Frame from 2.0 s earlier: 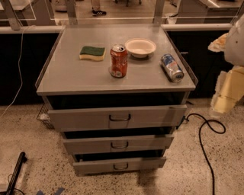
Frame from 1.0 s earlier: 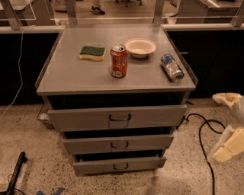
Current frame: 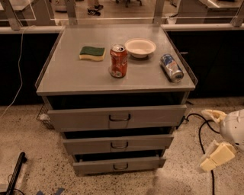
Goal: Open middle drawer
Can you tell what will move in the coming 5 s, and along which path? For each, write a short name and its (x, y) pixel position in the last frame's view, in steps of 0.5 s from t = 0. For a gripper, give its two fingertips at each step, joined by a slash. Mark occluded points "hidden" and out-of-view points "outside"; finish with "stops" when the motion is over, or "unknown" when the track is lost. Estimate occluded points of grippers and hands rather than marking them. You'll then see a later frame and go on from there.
robot gripper: (202, 112)/(200, 170) (192, 117)/(185, 173) (182, 124)/(171, 174) (176, 122)/(163, 167) (175, 123)/(162, 168) (164, 129)/(155, 172) (157, 131)/(150, 175) (153, 132)/(146, 175) (149, 133)/(142, 174) (148, 136)/(140, 176) (146, 135)/(138, 173)

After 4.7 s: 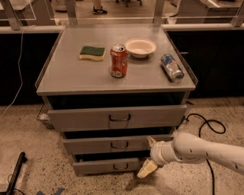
robot gripper: (148, 137)/(139, 176) (146, 133)/(137, 171) (145, 131)/(136, 167) (145, 130)/(136, 164) (145, 129)/(135, 160) (144, 130)/(134, 158) (140, 132)/(134, 150) (139, 135)/(135, 146) (138, 137)/(135, 146) (137, 139)/(135, 147) (137, 140)/(136, 145)

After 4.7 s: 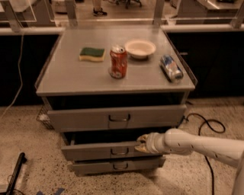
robot gripper: (137, 140)/(135, 148) (137, 140)/(136, 144) (138, 140)/(137, 143) (137, 140)/(137, 144) (142, 134)/(136, 153) (147, 129)/(136, 161) (146, 129)/(135, 161) (144, 130)/(134, 156) (140, 131)/(133, 148) (138, 134)/(134, 146) (138, 138)/(135, 148)

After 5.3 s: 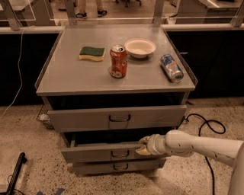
grey drawer with black handle: (118, 149) (118, 149) (118, 150) (118, 150) (118, 150) (118, 150) (118, 150) (118, 153) (118, 155) (118, 158) (118, 159)
robot gripper: (138, 142)/(136, 151) (139, 143)/(137, 152) (140, 145)/(137, 153) (140, 143)/(137, 153) (143, 139)/(138, 154) (147, 134)/(138, 161) (144, 141)/(139, 155) (144, 147)/(141, 157) (143, 152)/(141, 161) (145, 156)/(143, 165) (145, 158)/(143, 167)

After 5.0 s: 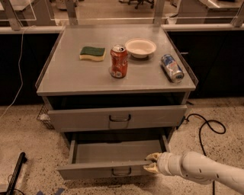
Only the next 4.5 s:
robot gripper: (145, 158)/(143, 167) (148, 153)/(143, 169) (153, 147)/(144, 176) (156, 143)/(144, 180) (151, 150)/(143, 172) (148, 157)/(145, 167) (149, 161)/(147, 171) stops

